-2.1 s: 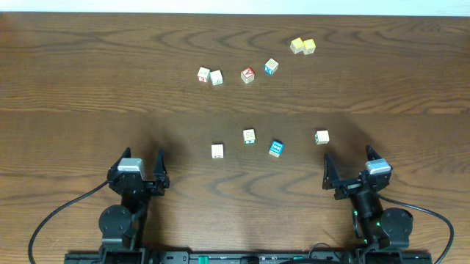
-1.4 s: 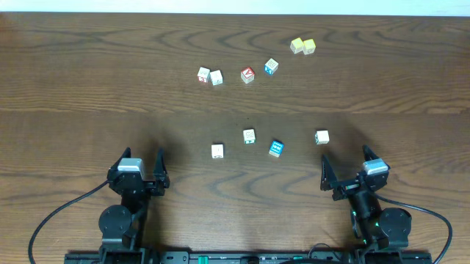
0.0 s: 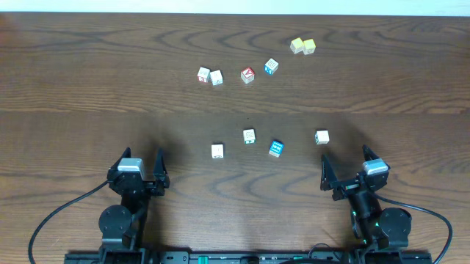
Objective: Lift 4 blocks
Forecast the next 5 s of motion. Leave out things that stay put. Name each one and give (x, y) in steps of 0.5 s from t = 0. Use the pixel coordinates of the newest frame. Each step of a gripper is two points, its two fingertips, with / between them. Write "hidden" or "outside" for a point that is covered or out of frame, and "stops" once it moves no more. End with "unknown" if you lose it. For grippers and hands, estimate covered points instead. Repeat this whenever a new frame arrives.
robot's left gripper: (131, 150)/(160, 150) (163, 144)/(187, 158) (166, 143)/(192, 160) (174, 135)/(198, 139) (163, 146)/(194, 147) (163, 144)/(194, 142) (164, 144)/(195, 141) (141, 146)/(168, 132) (138, 149)/(163, 134) stops
robot's right gripper: (323, 156)/(361, 147) (323, 156)/(361, 147) (323, 156)/(361, 147) (323, 156)/(361, 147) (323, 156)/(361, 147) (319, 158)/(353, 142) (332, 159)/(369, 138) (321, 142)/(355, 137) (326, 137)/(357, 140) (312, 125)/(339, 124) (308, 132)/(333, 130)

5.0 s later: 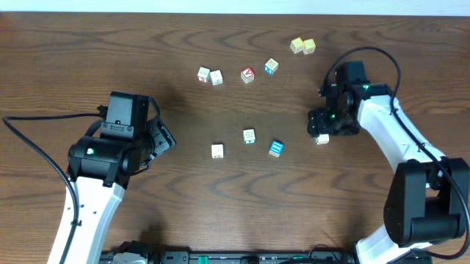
white block with teal side: (322, 137) hidden hidden hidden hidden hidden hidden (322, 150) (322, 150) (322, 150) hidden
robot's right gripper: (309, 131)/(333, 129) (310, 143)/(328, 141) (315, 140)/(325, 140) (319, 148)/(327, 148) (319, 149)/(328, 150) (314, 150)/(323, 150) (315, 152)/(327, 152) (312, 147)/(332, 148) (273, 133)/(298, 133) (267, 148)/(294, 147) (269, 151)/(286, 154)

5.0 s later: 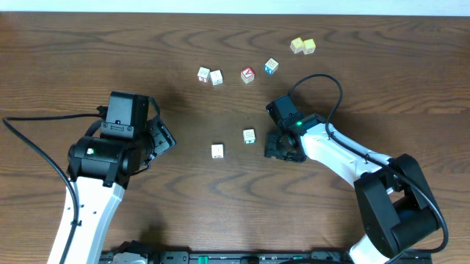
robot's right gripper: (269, 151)/(286, 154) (280, 151)/(290, 153) (297, 157)/(308, 158) (298, 153)/(311, 153) (298, 152)/(313, 152) (296, 151)/(310, 151) (299, 152)/(310, 152) (301, 150)/(310, 150) (300, 152)/(314, 151) (293, 135)/(310, 134) (243, 131)/(261, 129)

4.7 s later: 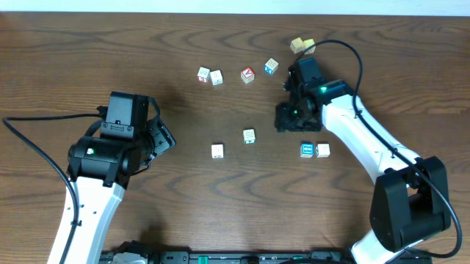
white block with green markings: (249, 136) hidden hidden hidden hidden (269, 145) hidden hidden (269, 145) stops
white block with oval marking: (217, 151) (217, 151) (217, 151) (217, 151) (217, 151) (217, 151) (217, 151) (224, 151) (240, 147) (255, 142) (257, 142)
robot's right gripper: (275, 125)/(293, 124) (238, 142)/(256, 139) (248, 141)/(256, 139) (264, 150)/(273, 150) (262, 152)/(280, 152) (235, 123)/(255, 122) (207, 151)/(226, 148) (217, 149)/(227, 147) (234, 146)/(242, 145) (254, 139)/(262, 139) (249, 142)/(263, 142)

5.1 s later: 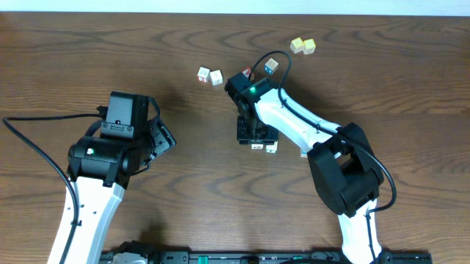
white block with teal side: hidden (322, 150) (322, 150) (322, 150) (314, 148) (303, 146) (296, 144) stops
blue-topped block: (307, 150) (307, 150) (307, 150) (307, 150) (303, 149) (291, 147) (284, 145) stops
robot's left gripper: (138, 150)/(164, 134) (138, 150)/(164, 134) (138, 150)/(164, 134) (140, 150)/(166, 134) (161, 150)/(186, 137) (193, 153)/(211, 145) (227, 144)/(229, 143) (240, 138)/(241, 138) (243, 144)/(244, 144) (252, 145)/(253, 145) (252, 149)/(253, 149)
robot's right gripper: (249, 143)/(264, 143) (293, 117)/(312, 119) (346, 137)/(347, 137) (335, 154)/(335, 154) (320, 155)/(320, 155) (305, 152)/(305, 152) (301, 151)/(302, 151) (301, 150)/(301, 150) stops

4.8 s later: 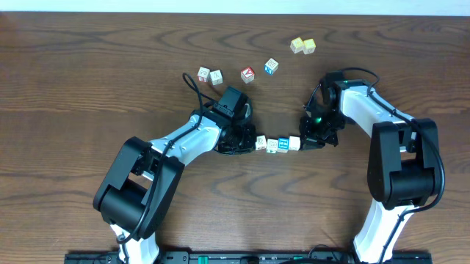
robot's left gripper: (253, 148)/(254, 148) (238, 150)/(239, 150) (212, 151)/(213, 151) (197, 148)/(198, 148) (197, 148)/(198, 148) (197, 148)/(198, 148) (197, 148)/(198, 148) (205, 148)/(206, 147) stops
robot's right gripper: (300, 148)/(300, 148) (305, 147)/(305, 147) (283, 158)/(283, 158) (263, 163)/(263, 163) (269, 163)/(269, 163) (276, 157)/(276, 157) (282, 154)/(282, 154) (290, 149)/(290, 149) (285, 158)/(285, 158) (283, 154)/(283, 154) (284, 154)/(284, 154)

